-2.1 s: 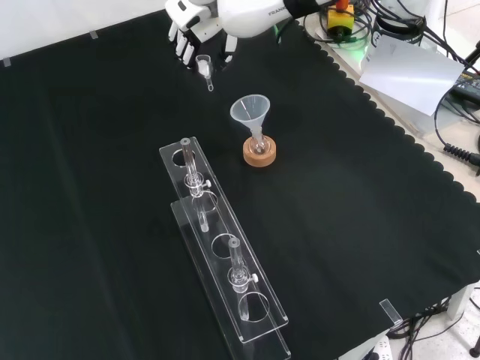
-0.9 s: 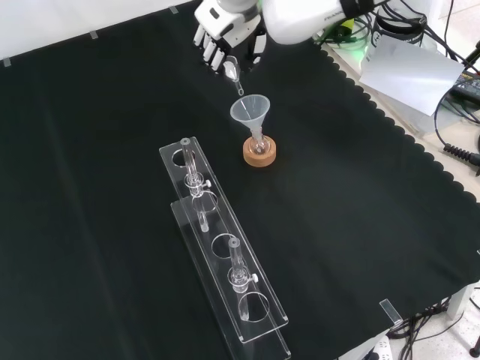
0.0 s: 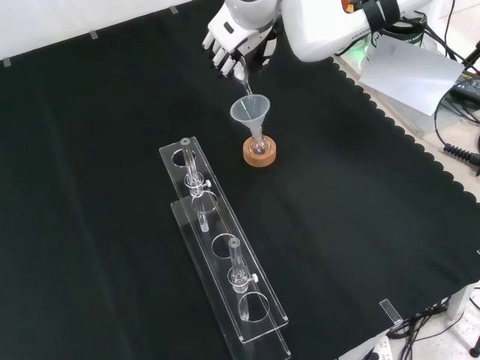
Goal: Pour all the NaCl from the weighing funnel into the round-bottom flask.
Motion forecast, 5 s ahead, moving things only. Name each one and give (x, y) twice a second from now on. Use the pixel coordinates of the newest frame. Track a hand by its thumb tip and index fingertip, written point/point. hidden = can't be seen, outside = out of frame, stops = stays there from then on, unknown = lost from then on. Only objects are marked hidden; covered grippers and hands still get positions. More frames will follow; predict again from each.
five-fingered robot hand: (254, 70)/(230, 76) (254, 71)/(231, 78) (254, 71)/(231, 79) (252, 71)/(230, 79) (251, 71)/(229, 80) (250, 71)/(228, 81) (250, 70)/(228, 81) (250, 70)/(228, 81) (251, 71)/(228, 83) stops

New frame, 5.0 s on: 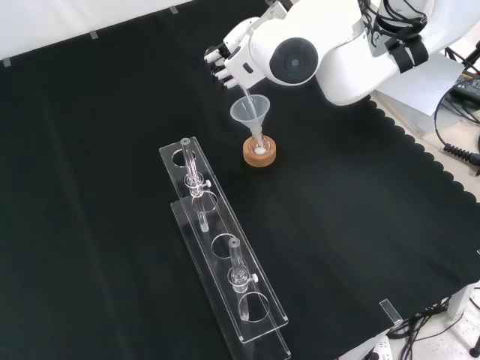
glass weighing funnel: (241, 80) (242, 81) (244, 82) (245, 83) (245, 84) (246, 85) (247, 85) stops

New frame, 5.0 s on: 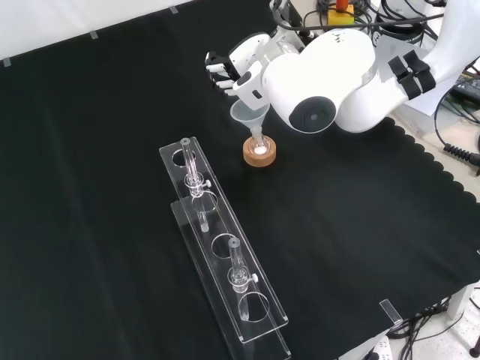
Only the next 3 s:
glass weighing funnel: (248, 88) (248, 87) (247, 86) (244, 83) (238, 81) (233, 79) (231, 79)
five-fingered robot hand: (253, 79)/(229, 94) (253, 79)/(229, 93) (253, 78)/(229, 92) (251, 75)/(227, 90) (248, 73)/(224, 87) (244, 72)/(222, 83) (242, 69)/(219, 80)

